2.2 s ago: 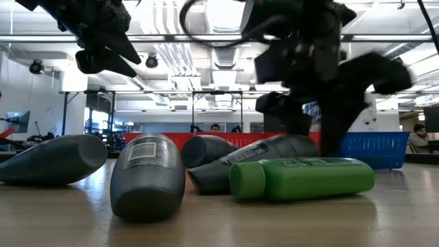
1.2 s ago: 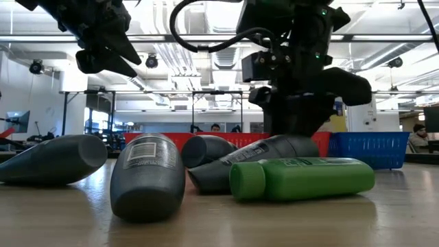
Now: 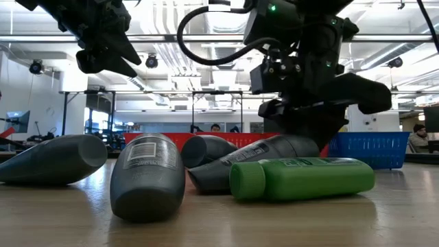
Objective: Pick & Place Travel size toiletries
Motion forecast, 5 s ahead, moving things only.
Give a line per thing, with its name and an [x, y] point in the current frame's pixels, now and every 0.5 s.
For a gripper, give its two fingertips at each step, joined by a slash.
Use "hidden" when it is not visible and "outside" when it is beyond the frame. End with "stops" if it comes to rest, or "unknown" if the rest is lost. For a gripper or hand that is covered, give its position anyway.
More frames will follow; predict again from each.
robot's left gripper: [134, 72]/[138, 61] [134, 72]/[138, 61] [135, 71]/[139, 60] [146, 54]/[145, 41] [167, 7]/outside outside outside outside outside outside outside
robot's right gripper: [302, 169]/[292, 168] [306, 175]/[304, 174] [284, 110]/[283, 109] [244, 72]/[244, 73] [199, 8]/[201, 11] outside outside outside outside outside outside

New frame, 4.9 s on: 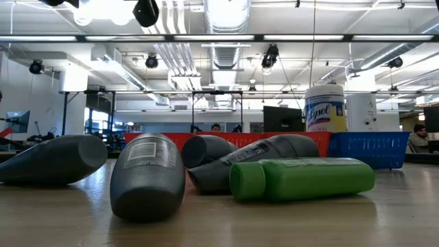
dark blue razor: hidden [178, 27] [174, 98] [177, 132] hidden hidden hidden hidden hidden hidden hidden
small pale toiletry container: hidden hidden hidden hidden hidden hidden hidden hidden [276, 82] [197, 82] [167, 102]
robot's left gripper: outside [180, 16]/[180, 13] [165, 107]/[167, 104] [164, 141]/[167, 139] [158, 144]/[167, 137] [174, 78]/[180, 66] [145, 57]/[149, 46] [144, 58]/[148, 47] [145, 58]/[149, 47] [144, 49]/[148, 38] [136, 33]/[139, 20]
robot's right gripper: outside outside/[210, 1] [236, 3]/[261, 24] [240, 12]/[265, 30] [248, 37]/[277, 55] [246, 81]/[284, 100] [260, 154]/[296, 161] [279, 174]/[295, 174] [267, 110]/[270, 111] [187, 71]/[189, 74] [160, 109]/[165, 114]

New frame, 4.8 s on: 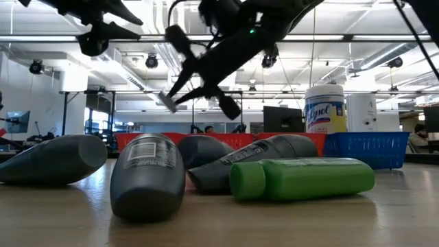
dark grey bottle: [51, 161] [51, 161] [51, 161] [51, 161] [51, 161] [51, 161] [51, 161] [43, 161] [37, 162] [40, 162] [55, 161]
robot's left gripper: [138, 36]/[141, 23] [136, 35]/[138, 22] [116, 57]/[119, 45] [100, 63]/[99, 50] [55, 78]/[36, 61] [67, 90]/[31, 68] [60, 128]/outside [73, 152]/[11, 145] [66, 126]/[11, 118] [49, 159]/outside [44, 176]/outside
robot's right gripper: [167, 101]/[169, 104] [162, 108]/[172, 119] [177, 78]/[197, 95] [233, 75]/[258, 88] [266, 78]/[299, 89] [297, 72]/[336, 84] [361, 73]/[391, 75] [370, 64]/[399, 69] [370, 69]/[400, 78] [342, 61]/[378, 78] [318, 49]/[358, 74]

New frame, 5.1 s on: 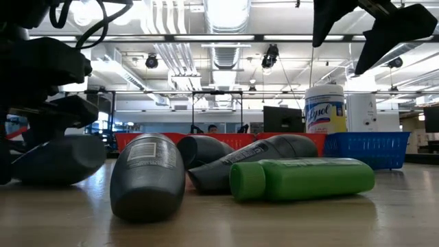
dark grey bottle: [58, 161] [129, 91] [158, 80] [146, 129] [142, 160] [145, 161] [146, 161] stops
dark grey bottle with barcode: [147, 178] [147, 178] [147, 178] [147, 179] [147, 179] [147, 179] [148, 179] [151, 180] [153, 181] [155, 183] [157, 184]
robot's left gripper: [42, 177]/outside [99, 117]/[84, 113] [127, 81]/[120, 76] [101, 159]/[90, 162] [104, 138]/[110, 124] [135, 148]/[162, 134] [145, 140]/[173, 138] [120, 124]/[151, 118] [131, 147]/[166, 140] [124, 167]/[158, 167] [124, 179]/[144, 183]
robot's right gripper: [318, 49]/[357, 74] [290, 26]/[328, 63] [229, 35]/[259, 75] [228, 79]/[260, 118] [232, 80]/[265, 118] [239, 82]/[273, 120] [258, 87]/[291, 126] [268, 84]/[298, 125] [275, 83]/[304, 125] stops

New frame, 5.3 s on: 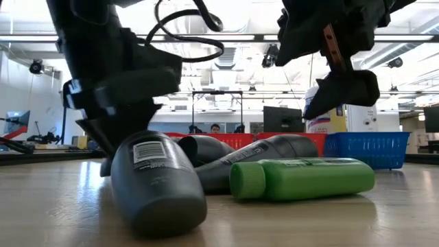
dark grey bottle: [147, 156] [152, 113] [165, 72] [177, 59] [188, 56] [200, 53] [209, 63] [231, 74] [232, 99] hidden hidden
robot's left gripper: [126, 167]/[137, 172] [137, 117]/[144, 117] [143, 84]/[150, 78] [160, 77]/[166, 70] [183, 69]/[191, 61] [185, 69]/[193, 61] [173, 75]/[183, 66] [119, 67]/[129, 58] [88, 92]/[104, 81] [85, 90]/[95, 78] [90, 92]/[101, 81]
robot's right gripper: [279, 71]/[305, 119] [253, 53]/[275, 97] [212, 47]/[231, 93] [203, 28]/[217, 78] [203, 30]/[216, 75] [205, 35]/[215, 69] [206, 43]/[214, 70] [230, 66]/[242, 82] [224, 99]/[239, 102] [213, 127]/[231, 125] [202, 105]/[223, 107]

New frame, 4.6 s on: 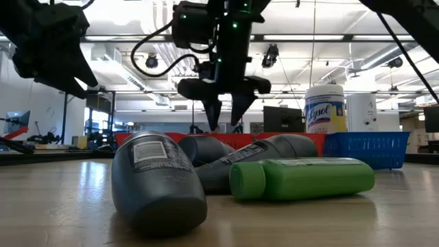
dark grey bottle: [206, 153] [206, 153] [206, 153] [206, 153] [206, 153] [206, 153] [201, 153] [197, 151] [197, 138] [202, 119] [218, 91]
robot's left gripper: [85, 92]/[95, 80] [90, 92]/[101, 80] [93, 91]/[101, 78] [96, 88]/[103, 74] [112, 89]/[113, 67] [114, 111]/[138, 70] [186, 130]/[222, 120] [184, 159]/[214, 154] [191, 177]/[217, 174] [189, 115]/[206, 107] [212, 120]/[230, 111]
robot's right gripper: [214, 128]/[233, 124] [210, 104]/[231, 106] [282, 109]/[274, 111] [294, 128]/[277, 128] [302, 98]/[286, 103] [369, 88]/[356, 99] [381, 83]/[365, 98] [365, 80]/[354, 93] [357, 82]/[348, 94] [350, 61]/[346, 77] [335, 50]/[344, 65]

